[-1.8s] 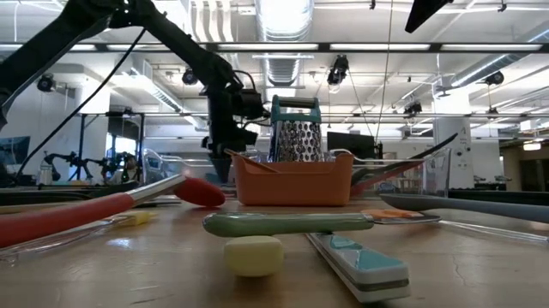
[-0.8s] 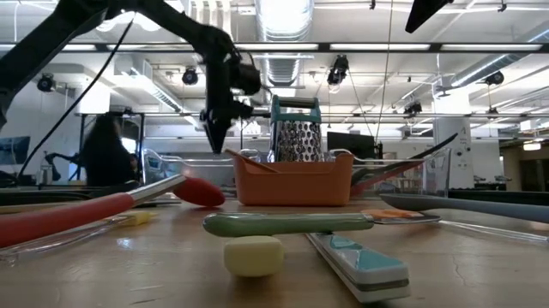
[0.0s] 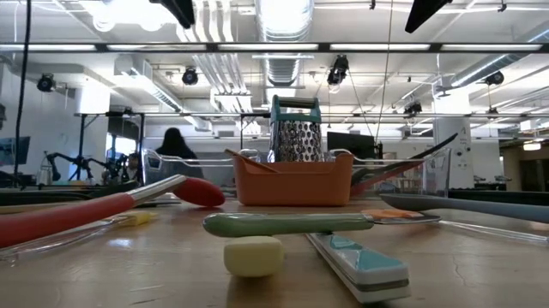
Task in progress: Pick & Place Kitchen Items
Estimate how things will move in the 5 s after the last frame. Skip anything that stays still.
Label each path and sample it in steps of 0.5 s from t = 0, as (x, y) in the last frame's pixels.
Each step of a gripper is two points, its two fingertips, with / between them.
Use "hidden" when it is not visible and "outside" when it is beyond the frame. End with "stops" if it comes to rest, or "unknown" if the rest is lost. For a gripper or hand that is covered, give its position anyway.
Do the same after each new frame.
green-handled knife: (316, 223) (316, 223) (316, 223) (316, 223) (316, 223) (316, 223) (316, 223) (322, 222) (371, 224) (339, 81) (271, 49)
knife with teal and white handle: (350, 257) (350, 257) (350, 257) (350, 257) (350, 257) (350, 257) (350, 257) (373, 258) (371, 258) (356, 256) (353, 256)
robot's left gripper: (187, 26)/(191, 22) (179, 2)/outside (152, 52)/(147, 44) (125, 77)/(114, 68) (133, 74)/(126, 65) stops
robot's right gripper: (407, 32)/(408, 32) (407, 31)/(408, 32) (391, 10)/(391, 13) outside outside (352, 68)/(305, 89) (338, 191)/(294, 188) (342, 244)/(314, 235) (326, 260)/(317, 256) (295, 114)/(289, 119) (224, 28)/(223, 31)

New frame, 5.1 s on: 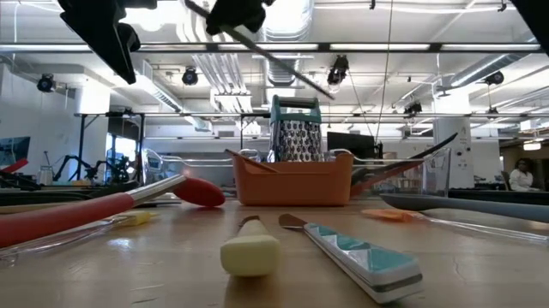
green-handled knife: (256, 48) (256, 77) (263, 108) (271, 138) (279, 169) stops
robot's left gripper: (131, 77)/(124, 69) (128, 64)/(122, 54) (126, 62)/(123, 52) (126, 62)/(124, 52) (126, 63)/(124, 52) (126, 62)/(124, 52) (126, 62)/(123, 53) (125, 63)/(122, 53) (126, 63)/(122, 53) (134, 58)/(130, 48) (134, 58)/(130, 48)
robot's right gripper: (218, 30)/(218, 34) (224, 56)/(223, 58) (235, 110)/(233, 111) (253, 144)/(251, 145) (266, 158)/(263, 160) (271, 129)/(267, 135) (309, 87)/(308, 93) (377, 69)/(376, 71) (437, 63)/(441, 68) (442, 152)/(457, 157) (453, 199)/(471, 202)

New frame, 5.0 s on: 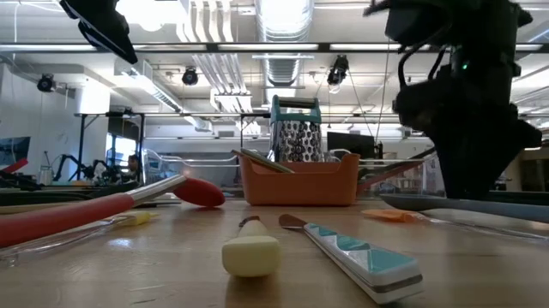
gray serving spoon: (470, 206) (453, 160) (437, 114) (401, 30) (420, 10) (426, 17) (408, 46) (394, 76) (392, 117) (389, 149) (387, 159)
robot's left gripper: (134, 58)/(130, 48) (134, 58)/(131, 48) (135, 57)/(131, 48) (137, 57)/(133, 47) (141, 57)/(142, 47) (146, 57)/(152, 48) (147, 57)/(154, 48) stops
robot's right gripper: (453, 199)/(471, 202) (454, 229)/(462, 228) (401, 130)/(403, 132) (382, 13)/(383, 14) outside outside (391, 45)/(391, 45) (382, 78)/(381, 77) (387, 121)/(386, 121) (376, 151)/(375, 150) (380, 166)/(378, 165)

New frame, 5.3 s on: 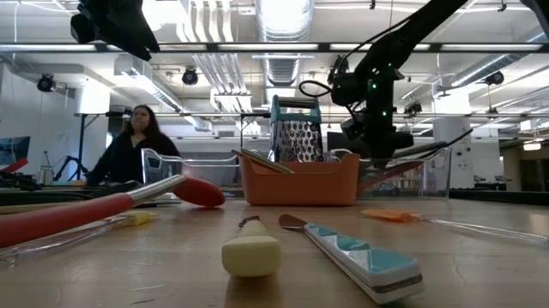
robot's left gripper: (149, 55)/(157, 48) (150, 55)/(158, 47) (150, 55)/(158, 47) (149, 55)/(156, 48) (145, 58)/(149, 50) (132, 62)/(135, 52) (130, 62)/(133, 51) (139, 61)/(144, 49) (137, 61)/(140, 48) (137, 61)/(139, 49) (132, 63)/(133, 50)
robot's right gripper: (380, 167)/(376, 164) (382, 143)/(380, 141) (388, 77)/(389, 77) (404, 21)/(404, 22) (389, 35)/(389, 35) (363, 2)/(363, 3) (415, 21)/(415, 21) outside/(386, 10) (340, 16)/(369, 58) (327, 185)/(363, 201) (329, 299)/(367, 297)

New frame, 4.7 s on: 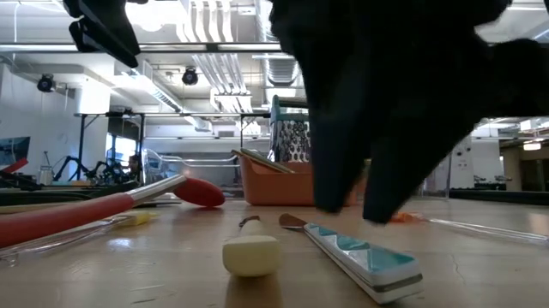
knife with teal and white handle: (353, 256) (341, 259) (387, 227) (388, 136) (379, 14) hidden hidden hidden hidden hidden (223, 13)
cream-handled spoon: (251, 248) (252, 249) (208, 248) (197, 248) stops
robot's left gripper: (135, 62)/(136, 50) (130, 62)/(132, 50) (130, 62)/(131, 49) (128, 61)/(130, 46) (159, 51)/(160, 28) outside outside outside outside outside outside
robot's right gripper: (342, 219)/(375, 226) outside (401, 264)/(405, 263) (411, 168)/(415, 169) (368, 13)/(371, 15) outside outside outside outside outside outside

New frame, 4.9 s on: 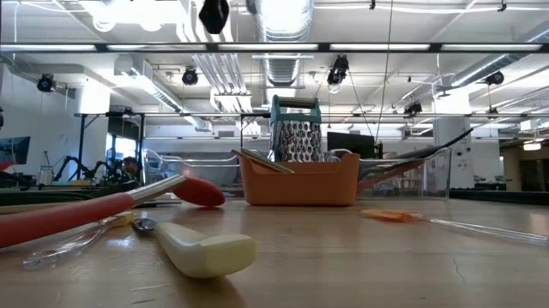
knife with teal and white handle: (220, 7) (238, 40) (248, 80) (243, 120) (261, 130) (269, 142) (275, 160) (276, 169) stops
robot's left gripper: outside (244, 42)/(244, 40) (235, 97)/(235, 96) (227, 130)/(226, 129) (249, 136)/(249, 136) (259, 149)/(259, 149) (263, 151)/(262, 153) (253, 115)/(254, 115) (214, 32)/(216, 27) (127, 27)/(125, 18) (125, 67)/(113, 56)

